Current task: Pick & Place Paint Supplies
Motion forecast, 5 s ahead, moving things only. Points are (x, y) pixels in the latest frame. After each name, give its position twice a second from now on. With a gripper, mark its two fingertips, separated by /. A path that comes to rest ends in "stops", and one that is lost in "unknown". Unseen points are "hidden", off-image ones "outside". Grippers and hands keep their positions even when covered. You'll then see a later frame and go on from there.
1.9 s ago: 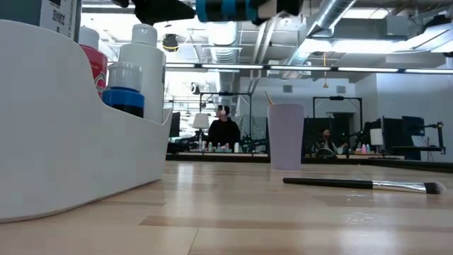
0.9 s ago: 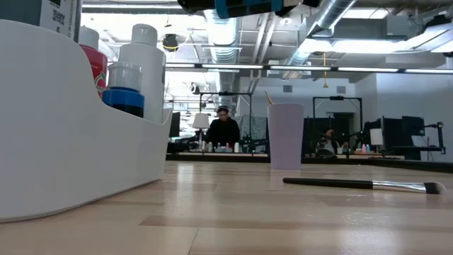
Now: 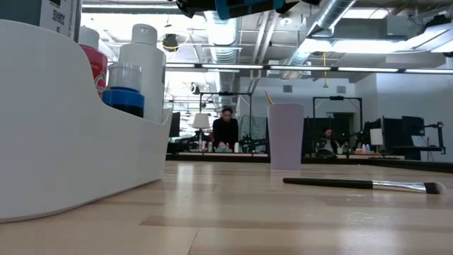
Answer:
light blue paint bottle with black label: (255, 3) (252, 4) (248, 3) (238, 2) (224, 0) (218, 0) hidden hidden hidden hidden hidden
robot's left gripper: (243, 7)/outside (240, 16)/(237, 0) (242, 22)/(240, 8) (242, 18)/(241, 10) (240, 15)/(240, 7) outside outside outside outside outside outside
robot's right gripper: outside/(277, 13) outside/(274, 12) outside/(268, 9) outside/(269, 9) outside outside outside outside outside outside outside

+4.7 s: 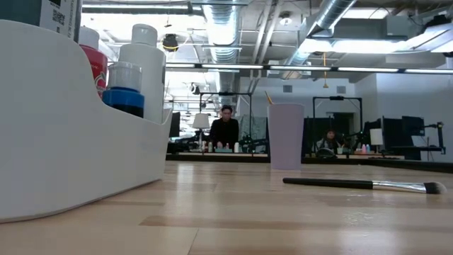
white plastic caddy: (74, 126) (74, 126) (74, 126) (74, 126) (74, 126) (74, 126) (74, 126) (74, 126) (74, 126) (74, 126) (87, 127)
dark grey paint bottle: (35, 64) (35, 64) (35, 64) (35, 64) (35, 64) (35, 64) (35, 64) (35, 64) (35, 64) (35, 64) (75, 70)
robot's left gripper: outside outside outside outside outside outside outside (133, 5)/outside outside outside outside

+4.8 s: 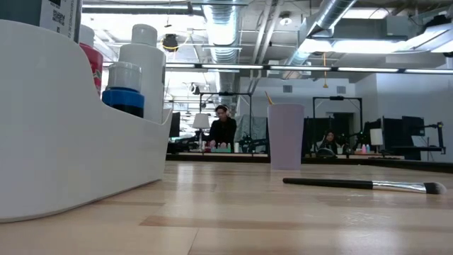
light blue paint bottle with black label: hidden hidden hidden (213, 16) (203, 20) (188, 28) (193, 67) (191, 84) (189, 103) stops
white plastic caddy: (74, 126) (106, 129) (166, 134) (197, 137) stops
dark grey paint bottle: (35, 64) (134, 79) (213, 93) (239, 98) stops
teal paint bottle: hidden (92, 91) (131, 97) (158, 101) stops
red paint bottle: (79, 100) hidden (139, 110) stops
white paint bottle: (141, 99) hidden (194, 115) (194, 115) (194, 115) (194, 115) hidden hidden hidden hidden hidden
dark blue paint bottle with clear cap: (123, 119) hidden (215, 130) (215, 130) (215, 130) (215, 130) (215, 130) hidden hidden hidden hidden
robot's left gripper: outside outside (113, 147)/(72, 99) (98, 148)/(37, 92) (98, 138)/(45, 85) (98, 137)/(43, 86) (92, 136)/(31, 83) (95, 136)/(37, 85) (96, 137)/(38, 86) (97, 136)/(40, 86) (137, 73)/(117, 48)
robot's right gripper: outside outside outside outside (184, 4)/(207, 17) (171, 3)/(195, 17) (173, 54)/(198, 62) (171, 76)/(196, 82) (171, 94)/(198, 98) (170, 96)/(200, 100) (172, 98)/(201, 101)

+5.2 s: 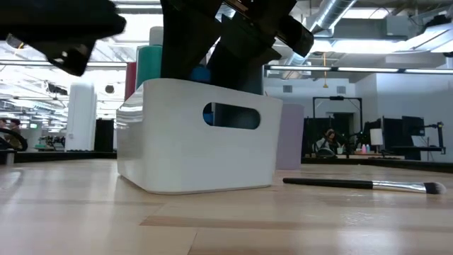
light blue paint bottle with black label: (189, 103) (189, 103) (187, 104) (187, 109) (187, 114) (183, 118) (169, 118) stops
robot's left gripper: (129, 29)/(123, 21) (157, 56)/(157, 56) (183, 82)/(183, 82) (192, 99)/(192, 99) (191, 103)/(191, 103) (192, 104)/(192, 104) (192, 105)/(192, 105) (192, 105)/(192, 105) (192, 102)/(192, 102) (192, 75)/(192, 75) (185, 27)/(185, 27)
robot's right gripper: (173, 98)/(201, 101) (170, 97)/(199, 101) (167, 97)/(197, 101) (167, 97)/(198, 101) (161, 96)/(203, 102) (157, 94)/(202, 100) (140, 47)/(188, 63) (165, 2)/(204, 21) outside outside outside

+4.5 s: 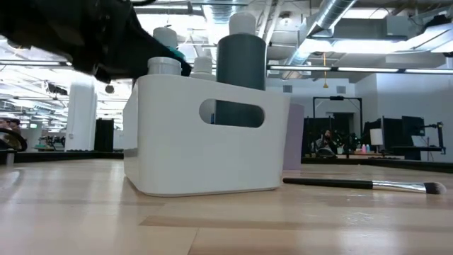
robot's left gripper: (192, 75)/(192, 75) (185, 27)/(185, 27) outside outside outside outside outside outside outside outside outside
robot's right gripper: outside outside outside outside outside outside outside outside outside outside (294, 84)/(298, 92)

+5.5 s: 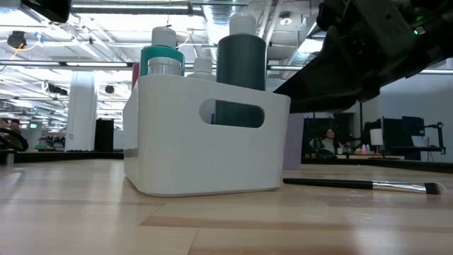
light blue paint bottle with black label: (167, 119) (167, 119) (161, 119) (139, 118) (116, 118) (86, 117) (77, 115) (82, 115) stops
white plastic caddy: (205, 136) (205, 136) (204, 136) (180, 135) (155, 134) (127, 133) (119, 132) (123, 132) stops
dark grey paint bottle: (240, 97) (240, 97) (236, 96) (215, 94) (193, 91) (162, 87) (157, 85) (167, 85) stops
teal paint bottle: (162, 101) (162, 101) (161, 101) (154, 101) (148, 101) (133, 99) (128, 98) stops
white paint bottle: (202, 115) (202, 115) (203, 115) (207, 113) (211, 112) (204, 110) stops
robot's right gripper: (276, 105)/(280, 113) (277, 104)/(283, 112) (274, 127)/(279, 136) (270, 111)/(274, 123) (264, 109)/(268, 123) (207, 120)/(219, 130) (251, 103)/(255, 114) (309, 21)/(294, 66) (372, 94)/(370, 112) outside/(432, 188) (428, 204)/(408, 191)

